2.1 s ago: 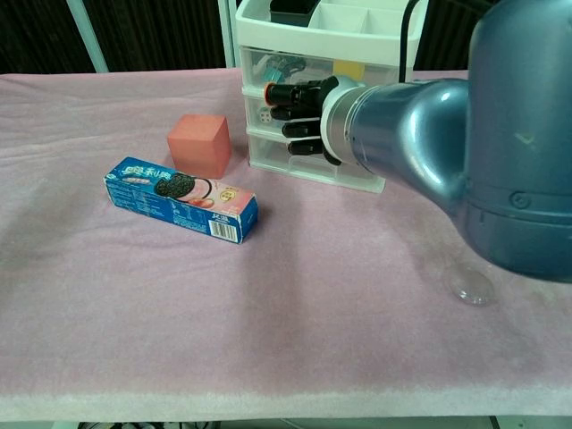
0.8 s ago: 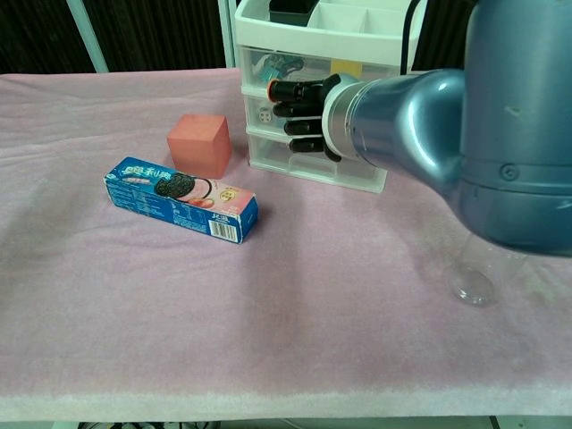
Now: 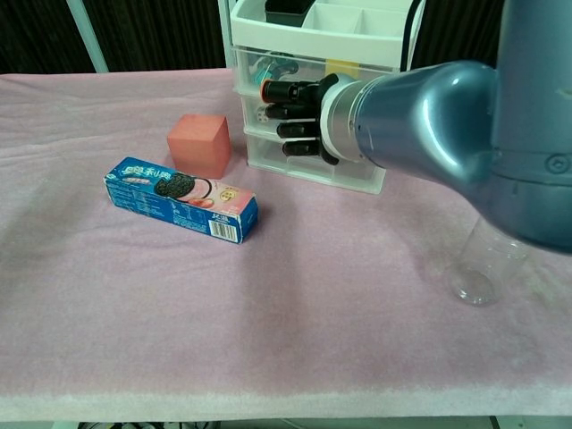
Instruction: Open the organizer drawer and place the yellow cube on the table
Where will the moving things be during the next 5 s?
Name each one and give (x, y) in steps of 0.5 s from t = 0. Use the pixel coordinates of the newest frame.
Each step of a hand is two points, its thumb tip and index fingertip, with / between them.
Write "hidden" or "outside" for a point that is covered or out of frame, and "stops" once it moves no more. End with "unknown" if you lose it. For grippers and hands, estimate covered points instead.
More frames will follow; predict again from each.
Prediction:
yellow cube: (341, 72) (338, 77) (338, 77) (338, 77) (338, 77) (338, 77) (330, 88) (317, 105) (310, 100) (306, 111) (306, 111)
clear plastic drawer: (321, 68) (315, 77) (315, 77) (315, 77) (315, 77) (315, 77) (307, 88) (295, 105) (288, 104) (283, 113) (283, 113)
green wrapped candy: (279, 65) (273, 72) (273, 72) (273, 72) (273, 72) (273, 72) (264, 76) (248, 93) (238, 92) (234, 105) (234, 105)
teal binder clip: (263, 78) (256, 86) (256, 86) (256, 86) (256, 86) (256, 86) (246, 95) (230, 115) (219, 114) (215, 127) (215, 127)
five-fingered robot hand: (296, 90)/(265, 90) (291, 104)/(259, 108) (282, 104)/(248, 112) (283, 43)/(268, 71) (309, 66)/(312, 92) (308, 72)/(314, 96) (290, 94)/(299, 102) (272, 113)/(286, 121) (259, 106)/(273, 117) (265, 29)/(256, 83) (276, 16)/(291, 83)

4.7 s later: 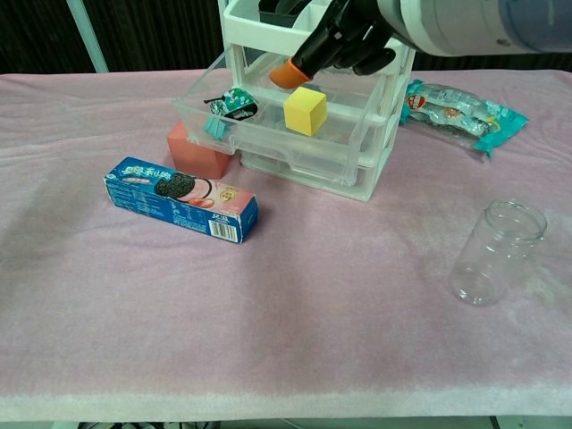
yellow cube: (306, 111) (306, 111) (306, 111) (307, 111) (308, 109) (310, 109) (305, 85) (314, 49) (419, 0) (556, 40) (555, 120)
five-fingered robot hand: (279, 11)/(271, 76) (274, 20)/(304, 88) (278, 45)/(304, 92) (289, 72)/(312, 111) (289, 83)/(311, 120) (297, 95)/(310, 116) (291, 71)/(306, 91) (298, 32)/(315, 55) (407, 0)/(436, 0) (556, 9)/(570, 40) (548, 99)/(566, 124)

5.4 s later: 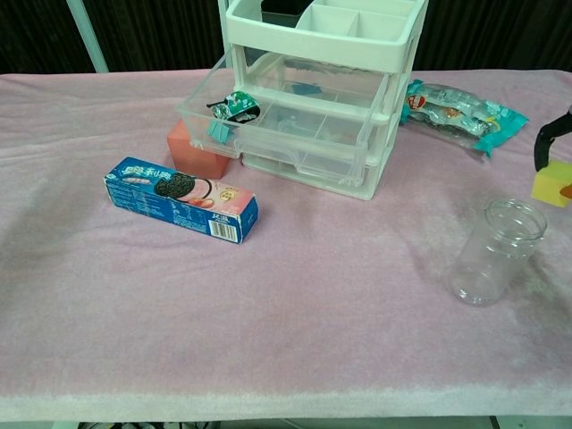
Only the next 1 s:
yellow cube: (554, 183) (565, 214) (563, 240)
five-fingered robot hand: (542, 171)/(561, 191) (548, 194)/(570, 223) (542, 127)/(570, 201)

